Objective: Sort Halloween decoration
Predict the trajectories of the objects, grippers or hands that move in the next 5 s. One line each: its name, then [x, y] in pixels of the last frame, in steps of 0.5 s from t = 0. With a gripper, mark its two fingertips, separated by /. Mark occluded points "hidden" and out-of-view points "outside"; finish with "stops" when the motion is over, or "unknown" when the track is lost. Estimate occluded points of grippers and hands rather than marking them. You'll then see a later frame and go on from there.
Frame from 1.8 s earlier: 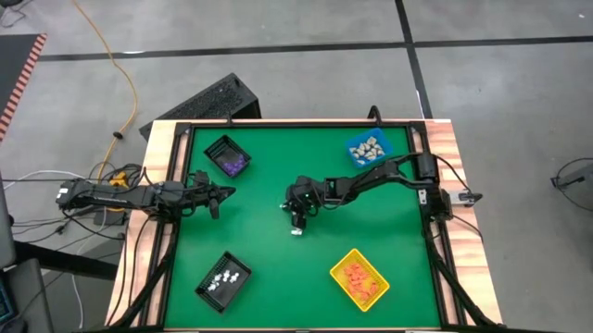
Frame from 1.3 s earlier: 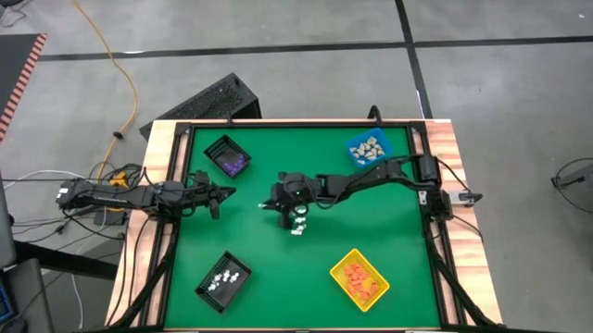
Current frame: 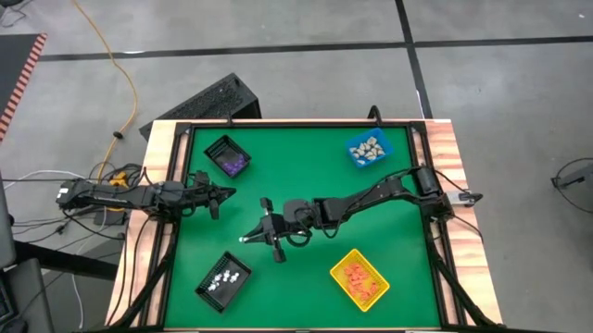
small white toy bone: [242, 240] [230, 257] [224, 272] [236, 276] [243, 276] stops
small white toy bone: hidden hidden [301, 212] [301, 212] [301, 212] [301, 212] [301, 212] [301, 212] [301, 212] [300, 211] [278, 220]
robot's right gripper: [245, 238]/[245, 236] [244, 250]/[244, 248] [226, 272]/[225, 270] [229, 277]/[227, 265] [233, 247]/[230, 233] [288, 209]/[284, 198] [303, 208]/[301, 199] [295, 206]/[296, 198] [297, 210]/[299, 201] [299, 212]/[301, 204] [301, 213]/[302, 210]

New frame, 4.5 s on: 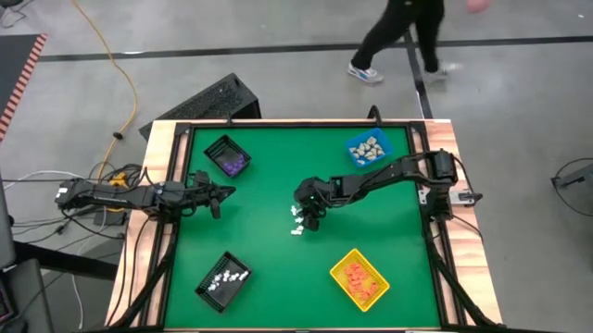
small white toy bone: [300, 211] [278, 220] [255, 229] [233, 239] [227, 260] [222, 279] [220, 287] stops
small white toy bone: [294, 210] hidden hidden hidden hidden [294, 210] hidden [294, 210] [294, 210] [293, 209] [279, 212]
robot's right gripper: [299, 212]/[301, 204] [301, 213]/[302, 210] [283, 206]/[283, 204] [235, 235]/[235, 234] [220, 262]/[220, 258] [227, 269]/[228, 255] [284, 217]/[288, 205] [294, 218]/[301, 211] [289, 212]/[296, 205] [291, 213]/[298, 208] [289, 213]/[290, 213]

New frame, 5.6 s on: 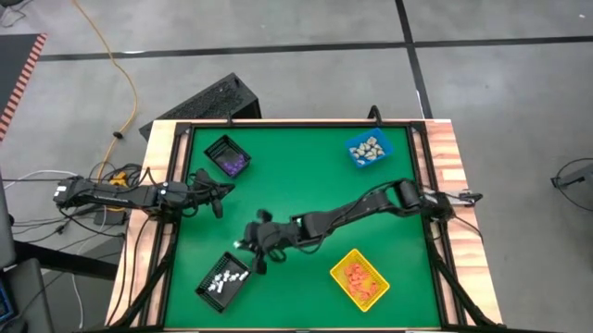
small white toy bone: [237, 244] [225, 264] stops
robot's right gripper: [241, 243]/[241, 242] [225, 267]/[225, 263] [231, 268]/[233, 255] [288, 221]/[288, 210] [333, 203]/[335, 194] [321, 217]/[322, 208] [300, 223]/[300, 215] [296, 226]/[296, 220] [297, 222]/[297, 222] [281, 217]/[281, 217] [298, 229]/[299, 221]

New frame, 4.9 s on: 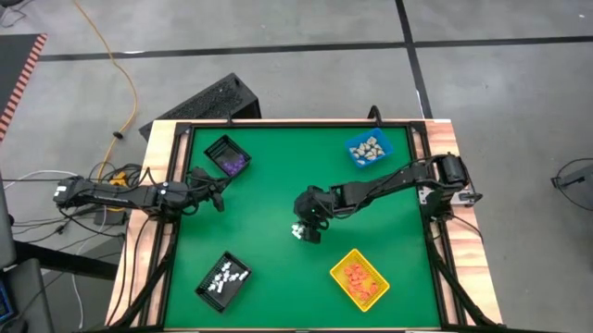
small white toy bone: [296, 228] [296, 228] [296, 228] [296, 228] [295, 228] [272, 226] [237, 250] [233, 266] stops
robot's right gripper: [297, 224]/[298, 219] [297, 228]/[300, 216] [296, 230]/[299, 219] [296, 232]/[299, 222] [298, 228]/[298, 227] [281, 224]/[281, 223] [242, 249]/[242, 248] [228, 270]/[227, 267] [234, 269]/[234, 256] [285, 203]/[284, 191] [359, 183]/[360, 173]

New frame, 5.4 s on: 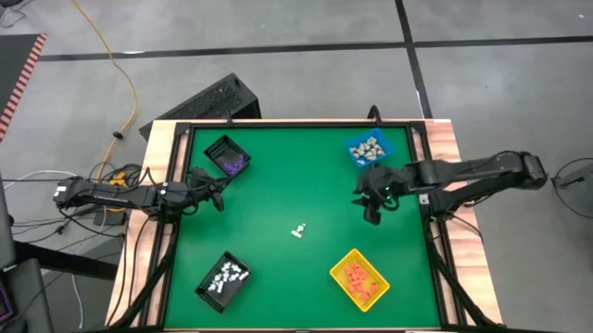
small white toy bone: [301, 228] [301, 228] [301, 228] [301, 229] [300, 230] [281, 230] [254, 240] [241, 257] [235, 272] [230, 287] [230, 287]
robot's right gripper: [352, 201]/[353, 193] [336, 234]/[333, 221] [309, 238]/[304, 224] [305, 238]/[300, 226] [303, 231]/[303, 229] [289, 228]/[289, 226] [253, 240]/[253, 238] [233, 265]/[232, 263] [229, 269]/[228, 259] [266, 248]/[266, 237] [290, 236]/[293, 226]

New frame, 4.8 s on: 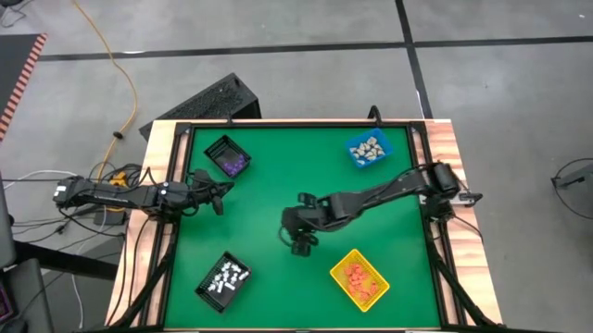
small white toy bone: hidden hidden hidden hidden [251, 233] [231, 248] [225, 269] [226, 274] stops
robot's left gripper: [235, 184]/[235, 184] [234, 183]/[234, 183] [234, 183]/[234, 183] [234, 183]/[234, 183] [234, 183]/[234, 183] [234, 183]/[234, 183] [234, 183]/[234, 183] [234, 183]/[234, 183] [237, 182]/[237, 182] [230, 167]/[230, 167] [221, 158]/[221, 158]
robot's right gripper: [287, 235]/[289, 224] [289, 237]/[292, 227] [292, 233]/[294, 228] [284, 234]/[284, 233] [251, 231]/[251, 231] [234, 244]/[235, 244] [221, 265]/[221, 262] [221, 267]/[222, 255] [250, 229]/[250, 216] [316, 192]/[315, 178] [348, 189]/[347, 178]

